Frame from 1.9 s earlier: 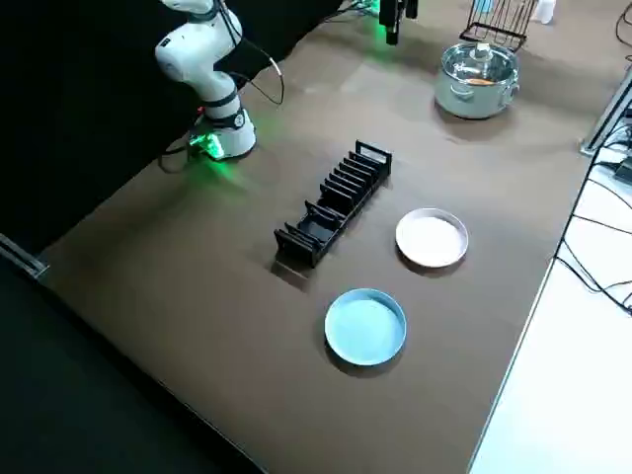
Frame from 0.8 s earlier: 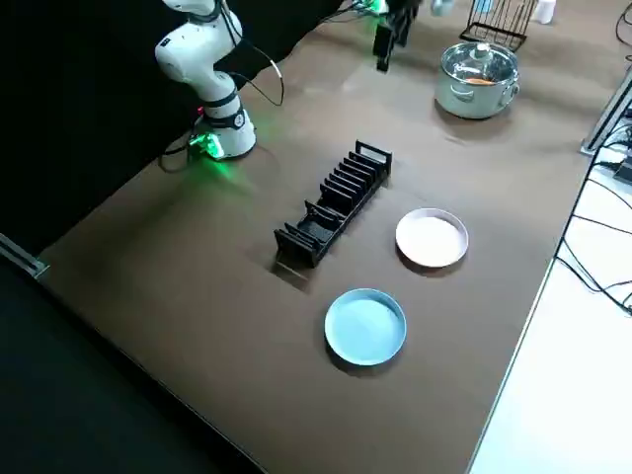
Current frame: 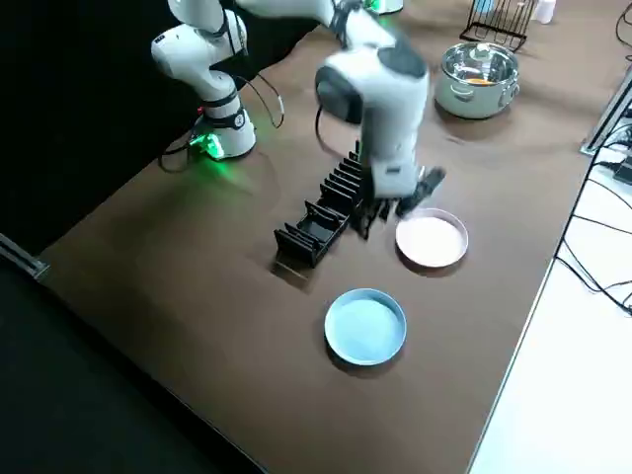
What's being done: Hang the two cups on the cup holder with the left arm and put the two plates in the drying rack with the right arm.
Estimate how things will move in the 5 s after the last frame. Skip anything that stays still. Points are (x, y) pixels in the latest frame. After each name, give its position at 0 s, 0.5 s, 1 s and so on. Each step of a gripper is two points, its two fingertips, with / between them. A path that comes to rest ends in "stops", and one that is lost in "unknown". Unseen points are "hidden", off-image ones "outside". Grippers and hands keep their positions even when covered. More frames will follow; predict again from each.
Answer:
light blue plate: (365, 327) (365, 327) (365, 327) (365, 327) (365, 327) (371, 294) (379, 249) (361, 225) (325, 215) (307, 211) (308, 211)
light blue cup: (483, 2) (483, 2) (483, 2) hidden hidden hidden hidden hidden hidden hidden (507, 2)
robot's left gripper: (494, 7)/outside (490, 5)/outside (486, 7)/outside (485, 8)/(491, 2) (498, 1)/outside outside outside outside outside (517, 3)/outside (513, 8)/(512, 2)
robot's right gripper: (367, 224)/(385, 205) (332, 307)/(352, 290) (326, 332)/(342, 319) (321, 342)/(337, 330) (322, 347)/(333, 338) (330, 344)/(332, 343) (357, 295)/(358, 294) (354, 216)/(354, 215) (324, 208)/(324, 207) (313, 226)/(312, 225) (317, 222)/(317, 222)

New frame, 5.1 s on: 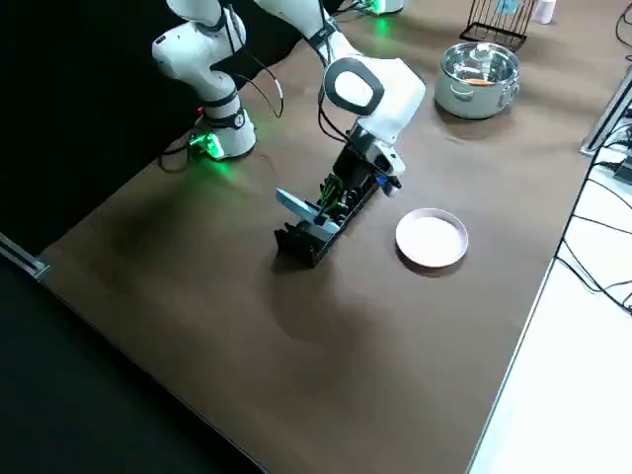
light blue plate: (308, 211) (308, 216) (307, 220) stops
pale pink plate: (432, 238) (432, 238) (432, 238) (432, 238) (432, 238) (432, 236) (433, 231) (434, 227) (391, 206) (346, 186) (339, 191)
robot's left gripper: (513, 9)/(512, 2) outside outside (541, 6)/outside (538, 14)/(548, 5) (538, 18)/(545, 11) (546, 14)/(552, 7) outside outside outside (531, 2)/outside
robot's right gripper: (318, 222)/(318, 222) (325, 227)/(325, 227) (327, 231)/(326, 225) (348, 229)/(346, 218) (395, 231)/(402, 218) (402, 252)/(416, 244) (410, 257)/(413, 255) (414, 243)/(415, 242) (387, 193)/(387, 193) (343, 200)/(343, 199) (331, 209)/(331, 208)

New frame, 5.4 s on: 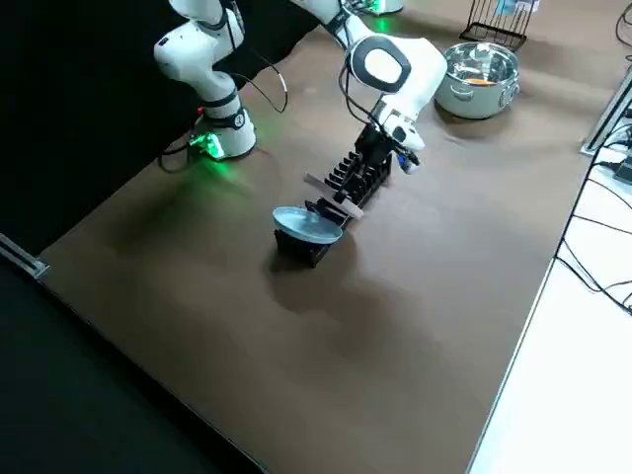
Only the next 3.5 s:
robot's left gripper: (527, 7)/outside (525, 11)/(524, 4) (529, 10)/outside outside outside outside outside outside
robot's right gripper: (339, 200)/(339, 199) (336, 199)/(336, 198) (344, 193)/(344, 192) (341, 195)/(342, 191) (361, 183)/(362, 179) (386, 127)/(392, 119) (387, 83)/(403, 64) (387, 61)/(404, 41)

